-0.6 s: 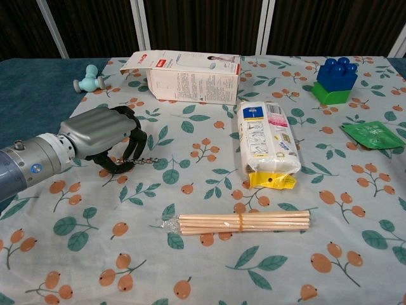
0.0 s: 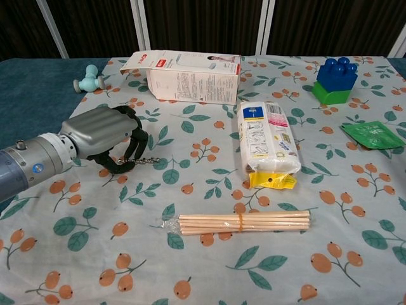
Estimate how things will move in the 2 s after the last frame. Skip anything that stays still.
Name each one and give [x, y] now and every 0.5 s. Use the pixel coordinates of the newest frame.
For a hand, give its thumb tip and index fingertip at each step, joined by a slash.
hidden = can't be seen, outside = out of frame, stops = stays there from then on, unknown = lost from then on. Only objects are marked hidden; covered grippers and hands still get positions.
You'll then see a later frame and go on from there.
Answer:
beaded metal hair clip: [139, 161] [140, 161] [146, 149] [166, 111] [183, 82]
robot hand: [133, 165]/[136, 159] [134, 166]/[138, 159] [140, 154]/[144, 147] [160, 116]/[163, 109] [176, 88]/[180, 80]

